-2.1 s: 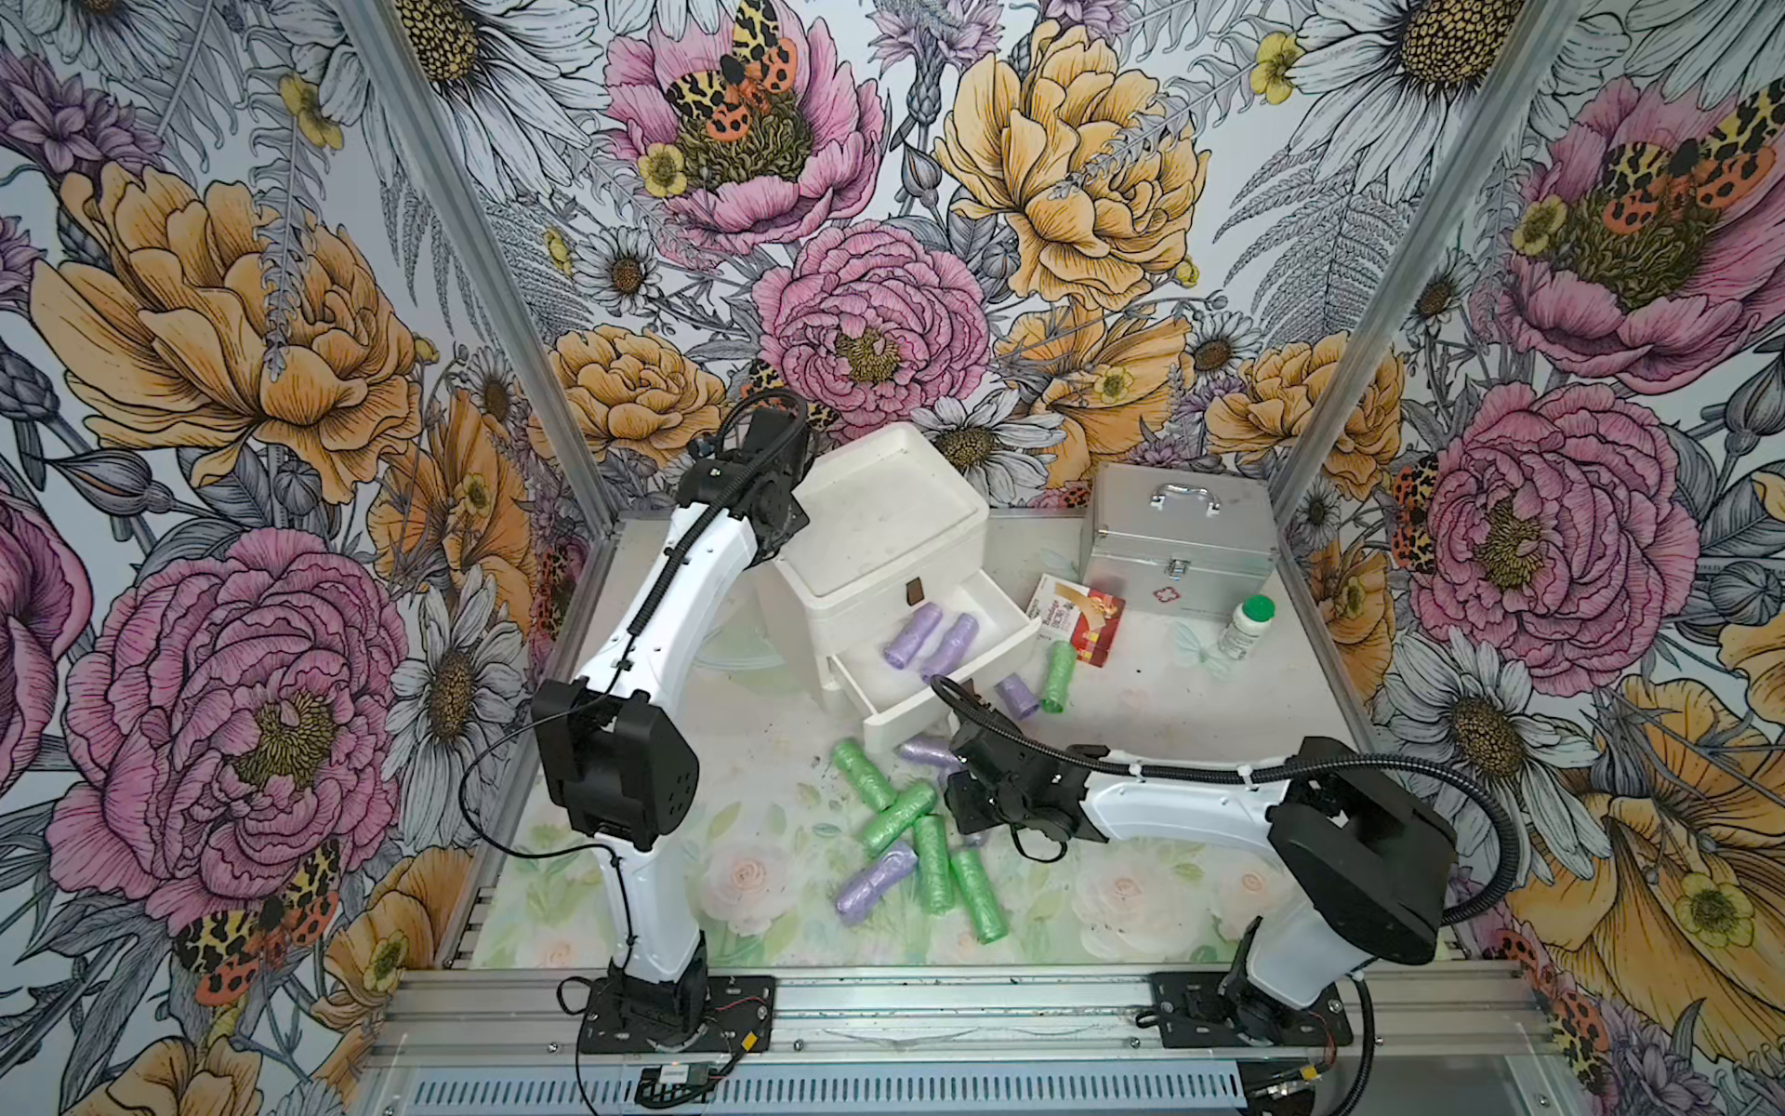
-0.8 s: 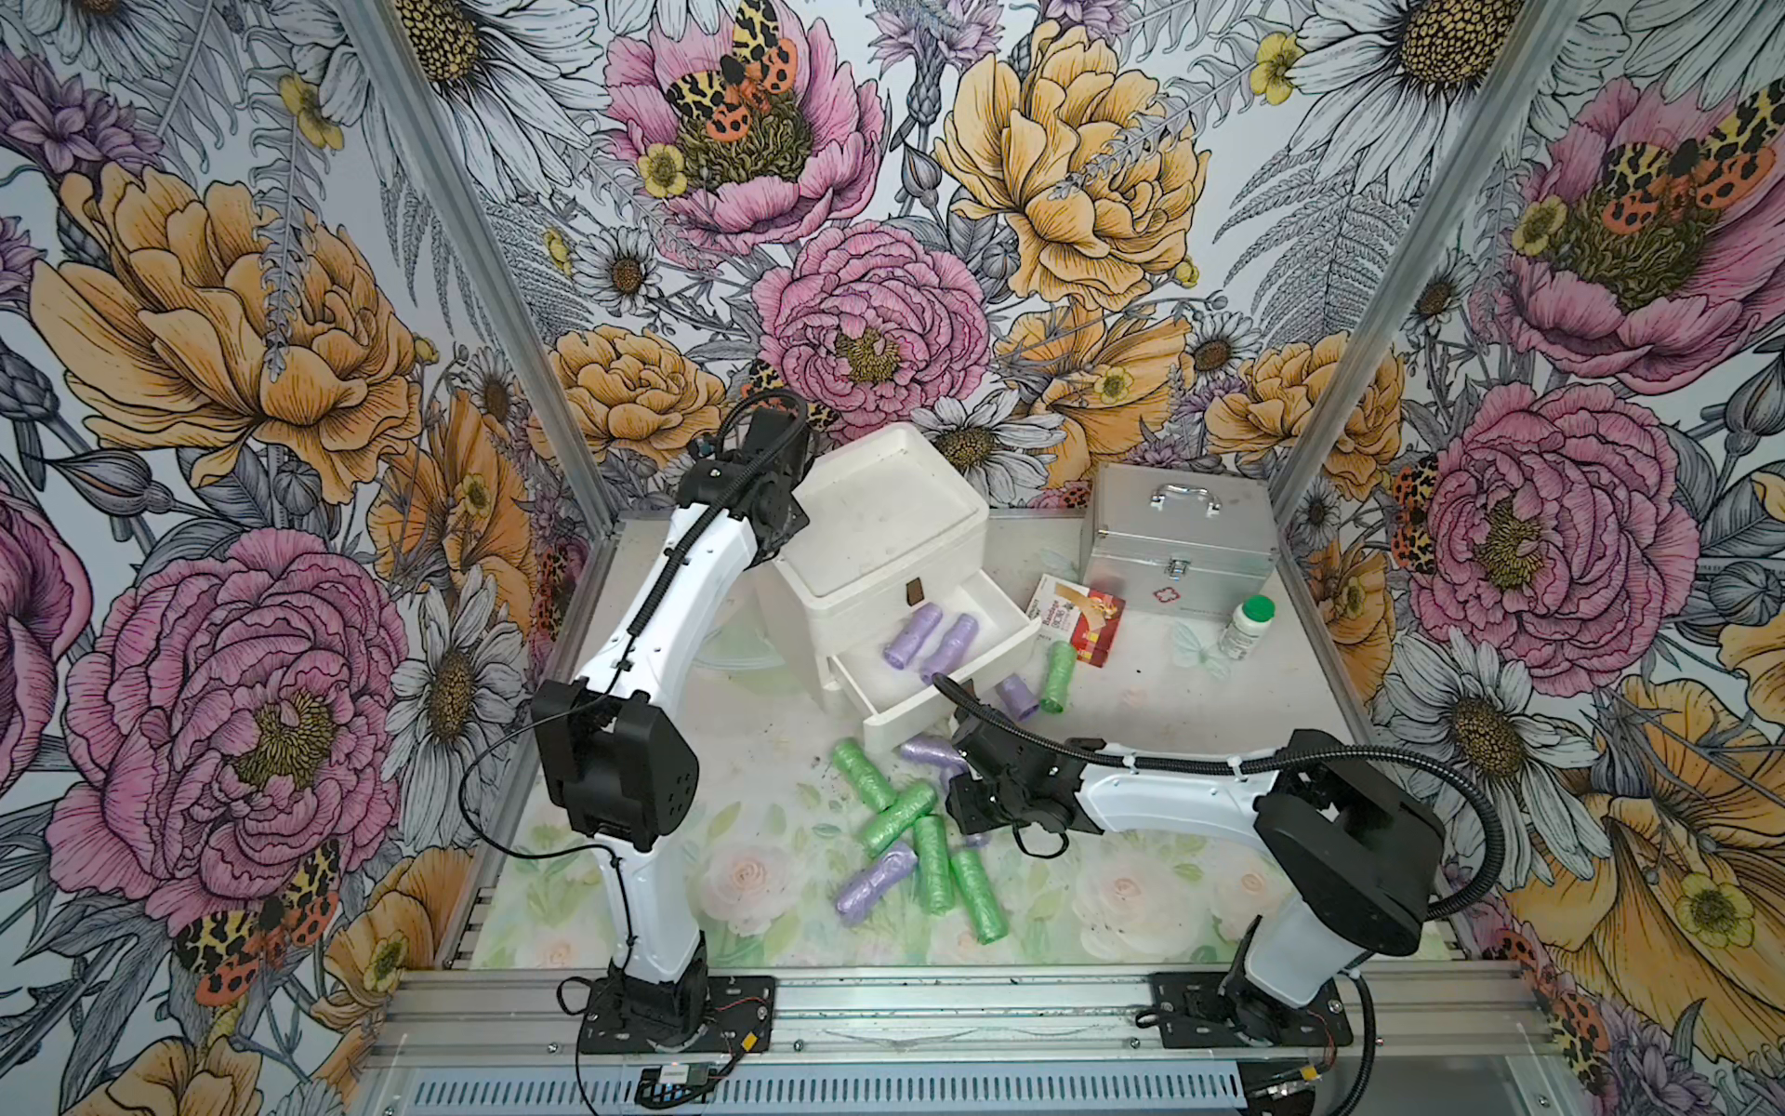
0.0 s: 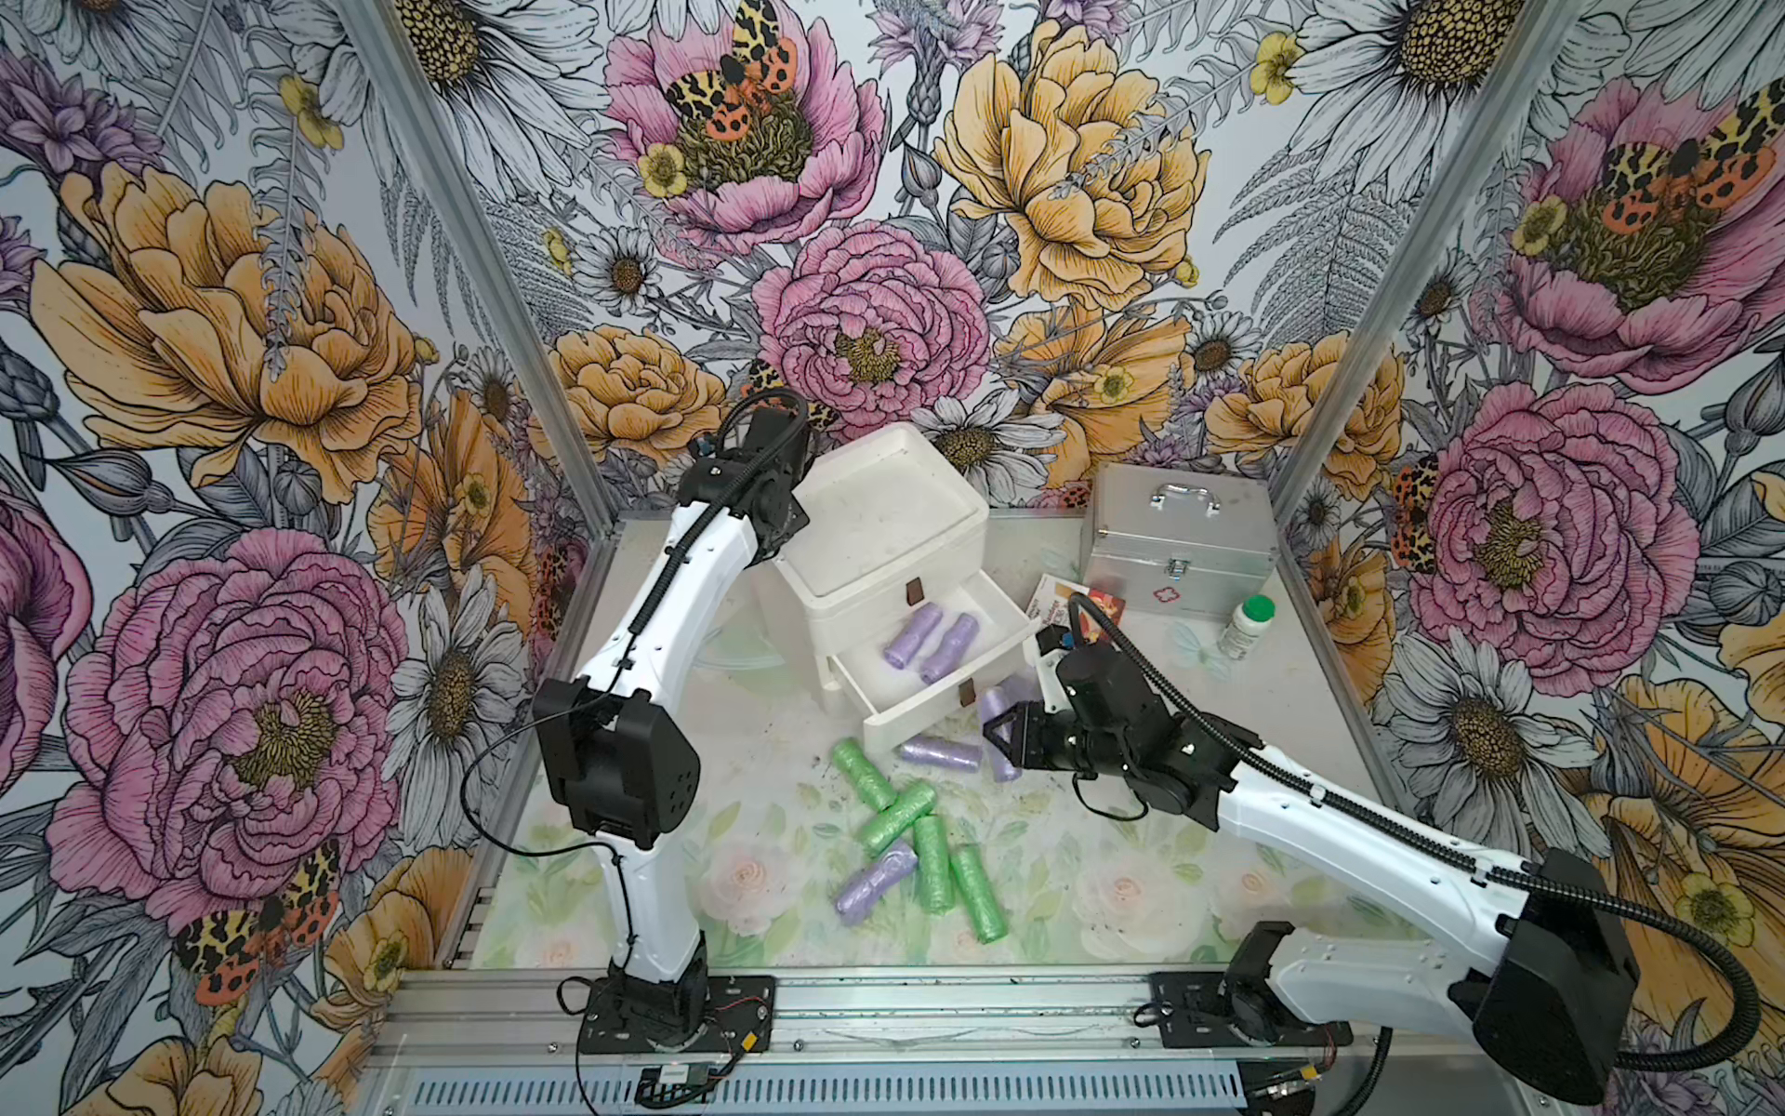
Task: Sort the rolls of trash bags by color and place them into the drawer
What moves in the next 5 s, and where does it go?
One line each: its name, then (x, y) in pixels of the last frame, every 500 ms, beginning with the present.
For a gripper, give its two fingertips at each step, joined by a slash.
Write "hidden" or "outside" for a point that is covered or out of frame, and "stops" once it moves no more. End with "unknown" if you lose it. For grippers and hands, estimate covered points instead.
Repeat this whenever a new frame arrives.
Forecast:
purple trash bag roll: (999, 737) (988, 653) (978, 628) hidden (929, 644) stops
robot's right gripper: (985, 730)/(996, 731) (974, 623)/(984, 630) (966, 623)/(976, 632) (958, 614)/(968, 624) (953, 607)/(981, 634) (983, 696)/(1020, 707) (885, 856)/(918, 821) (878, 914)/(888, 847) (880, 918)/(879, 853) (872, 896)/(868, 844) (872, 871)/(871, 850)

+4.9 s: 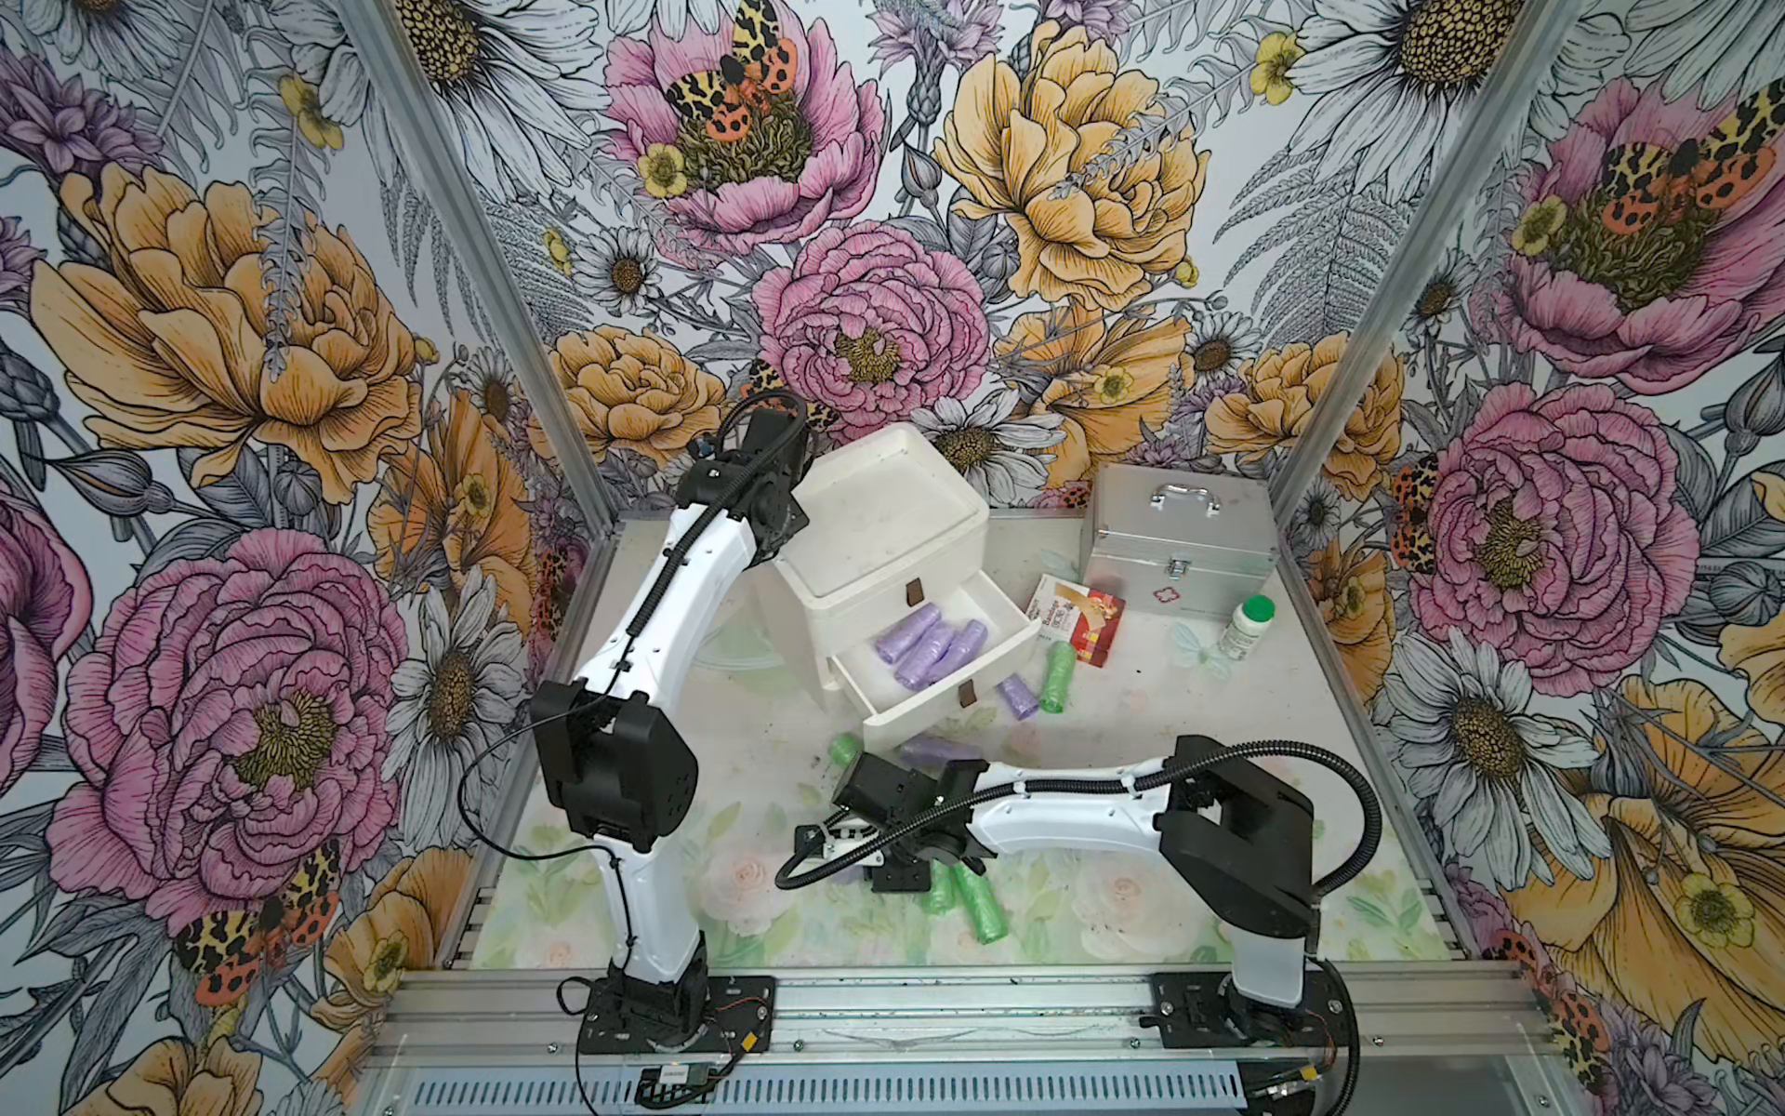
purple trash bag roll: (867, 857) (862, 811) (879, 734) (927, 652) (957, 626) stops
robot's right gripper: (872, 871)/(871, 849) (854, 837)/(855, 818) (879, 759)/(884, 746) (917, 681)/(929, 673) (977, 609)/(993, 615) (959, 615)/(977, 630) (998, 635)/(1028, 649) (982, 726)/(1015, 713) (938, 740)/(965, 718) (927, 746)/(953, 722) (945, 763)/(970, 738)

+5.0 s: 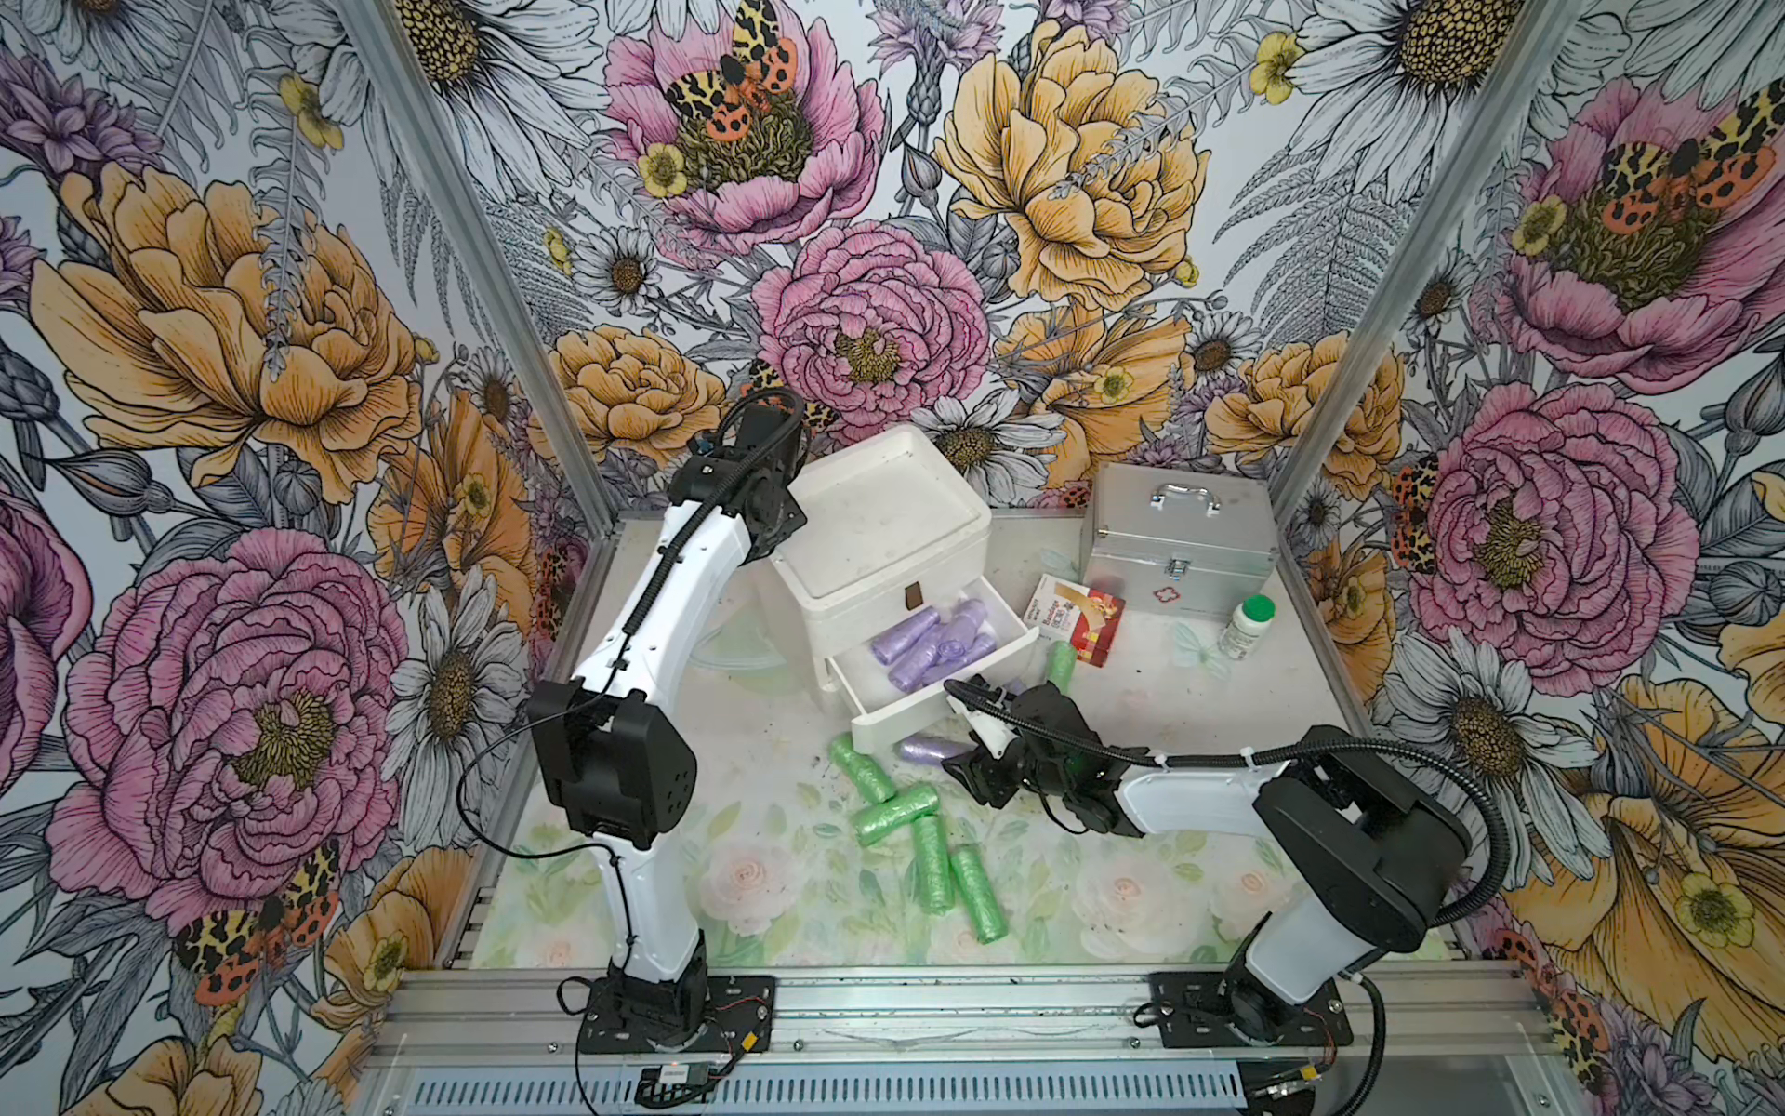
purple trash bag roll: (937, 753) (937, 748) (959, 762) (996, 790) (983, 721) (970, 652) (939, 618) (887, 646) (861, 674) stops
robot's right gripper: (944, 765)/(970, 739) (934, 758)/(954, 735) (961, 769)/(970, 759) (991, 806)/(1012, 782) (995, 787)/(1004, 777) (993, 627)/(1005, 622) (938, 636)/(952, 638) (910, 634)/(943, 643) (1028, 654)/(1064, 660) (1021, 716)/(1057, 708) (1001, 683)/(1031, 672)

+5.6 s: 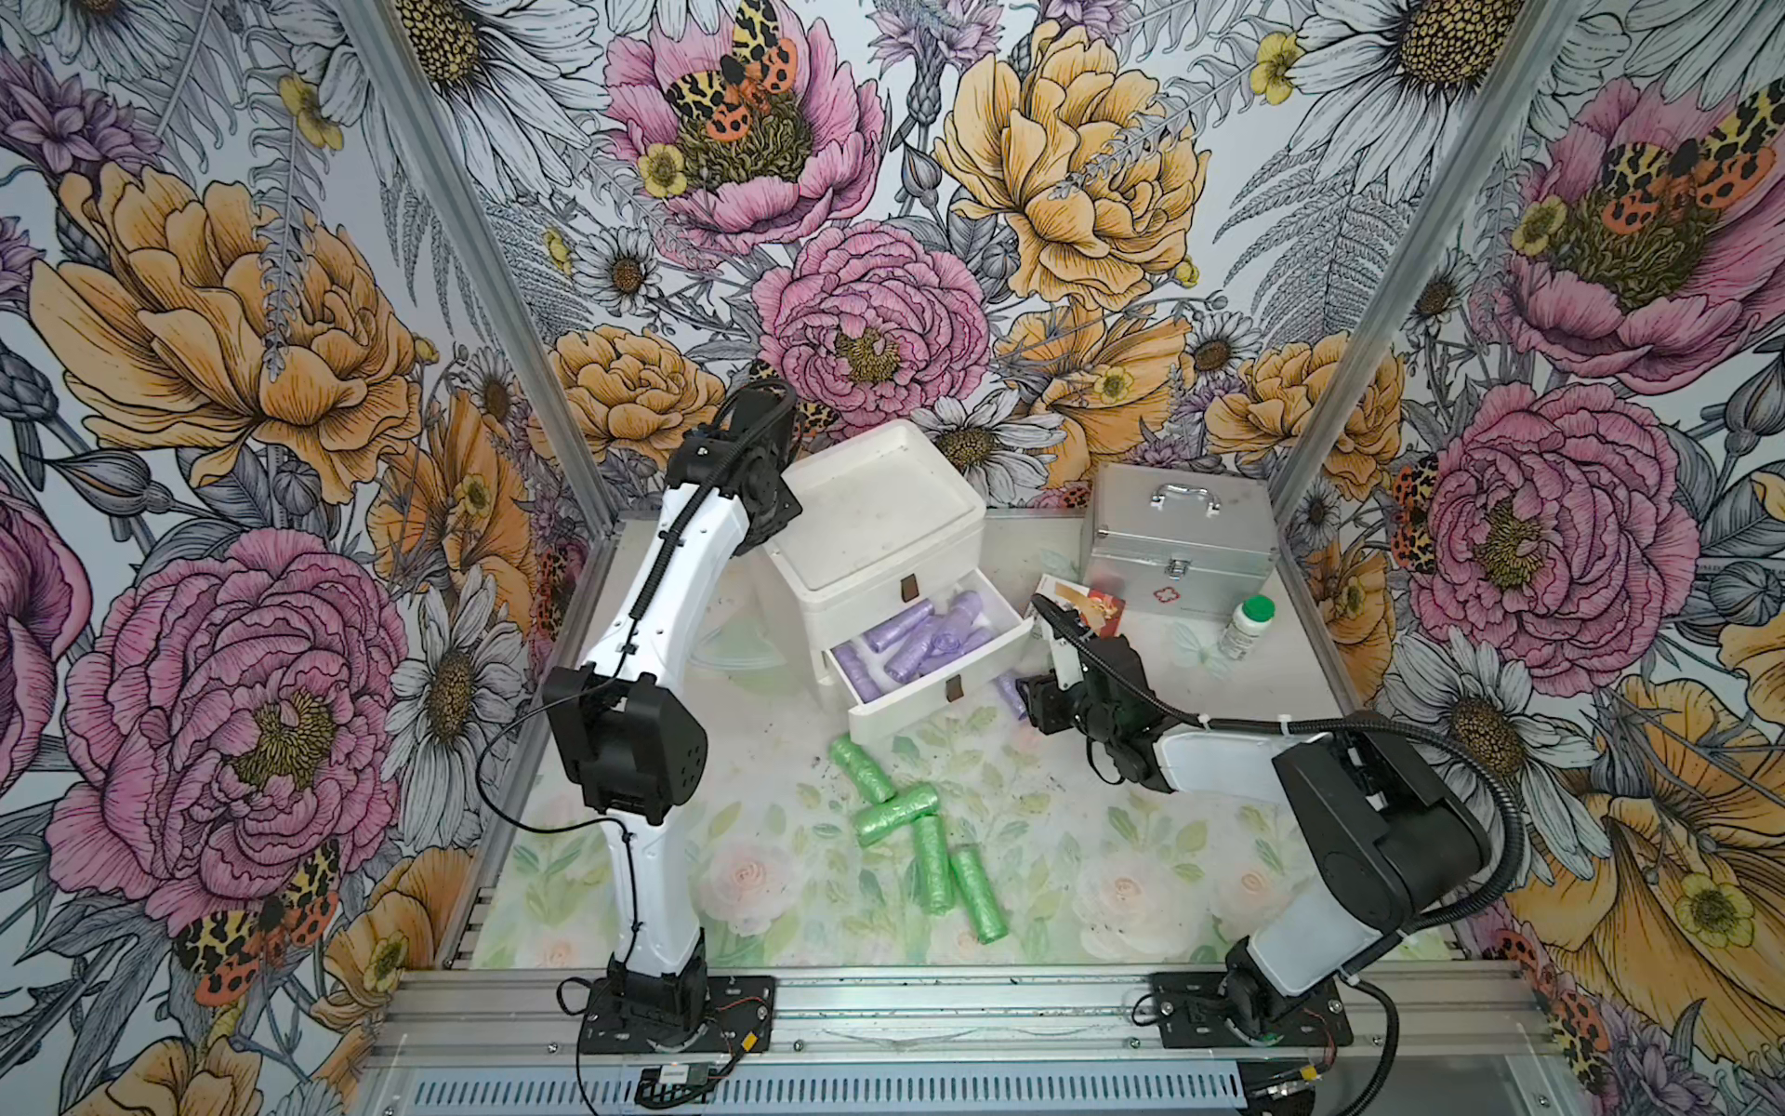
purple trash bag roll: (1015, 692) (1014, 690) (1009, 684) (1004, 678) (1004, 678) (1026, 682) (1041, 651) (1003, 585) (962, 617) (931, 630) (903, 642)
robot's left gripper: (746, 531)/(757, 524) (740, 529)/(750, 522) (713, 530)/(724, 523) (710, 534)/(720, 527) (714, 534)/(724, 528) (716, 534)/(726, 528) (719, 533)/(729, 526) (732, 530)/(742, 524) stops
robot's right gripper: (1017, 684)/(1048, 675) (1015, 680)/(1046, 671) (1013, 684)/(1043, 675) (997, 685)/(1026, 676) (994, 682)/(1014, 676) (1024, 700)/(1034, 697) (1049, 661)/(1059, 660) (987, 582)/(998, 585) (954, 610)/(965, 618) (903, 604)/(924, 623) (943, 608)/(957, 618)

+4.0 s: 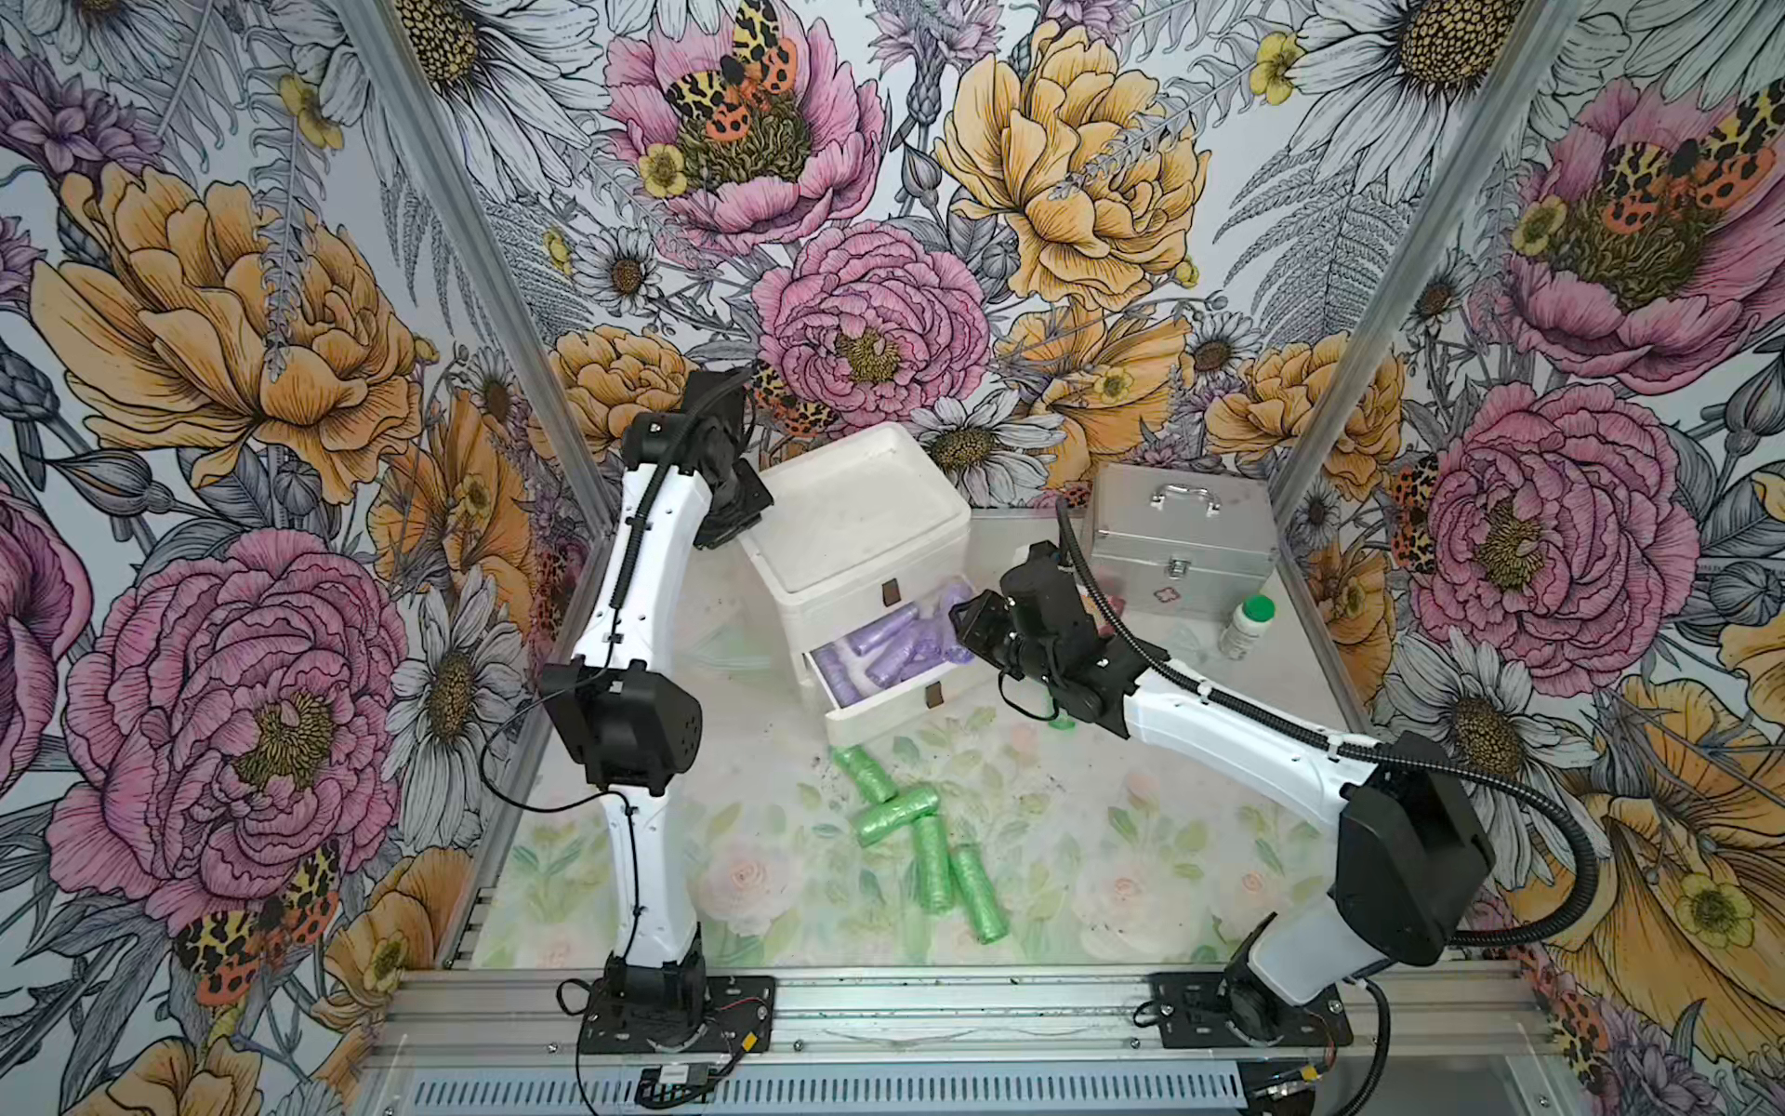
purple trash bag roll: (962, 617) (931, 630) (903, 642) (901, 644) (901, 642) (900, 635) (892, 625) hidden hidden hidden hidden
white drawer with brown tab: (909, 656) (909, 656) (909, 656) (909, 656) (907, 651) (898, 638) (875, 609) (867, 594) stops
robot's right gripper: (954, 610)/(965, 618) (903, 604)/(924, 623) (943, 608)/(957, 618) (1004, 668)/(1004, 668) (970, 678)/(971, 679) (947, 666)/(947, 666) (913, 638)/(914, 638) (906, 623)/(922, 627) (931, 662)/(955, 671) (924, 671)/(937, 685) (902, 657)/(914, 671)

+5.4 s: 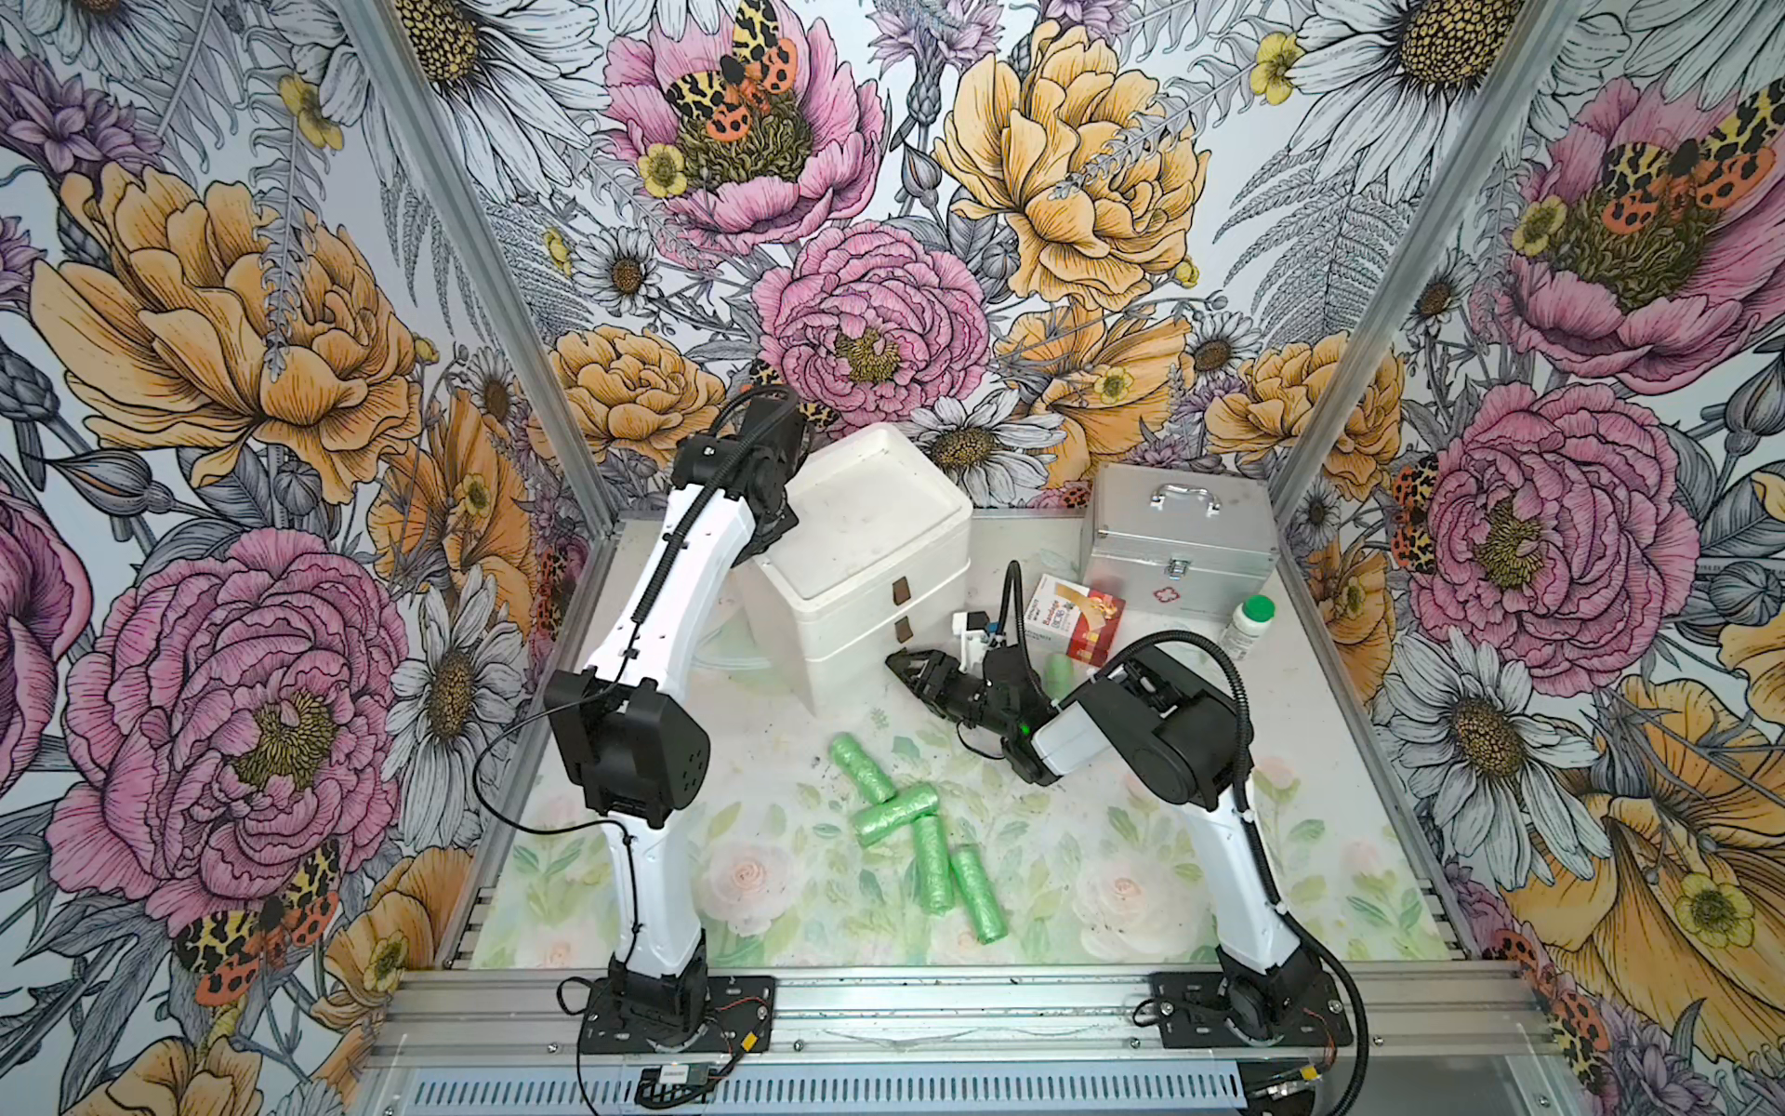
green trash bag roll: (1060, 692) (1060, 692) (1060, 692) hidden hidden hidden (1063, 692) (1063, 692) (1065, 692) (1073, 686) (1006, 646)
white drawer with brown tab: (870, 631) (868, 627) (868, 626) (886, 644) (918, 676) stops
robot's right gripper: (892, 656)/(905, 669) (900, 649)/(909, 658) (902, 647)/(902, 647) (931, 669)/(931, 669) (969, 699)/(969, 699) (990, 700)/(1008, 708) (1025, 658)/(1062, 667) (1046, 692)/(1084, 700) (1049, 687)/(1083, 694) (1061, 688)/(1075, 691) (1008, 631)/(1022, 633)

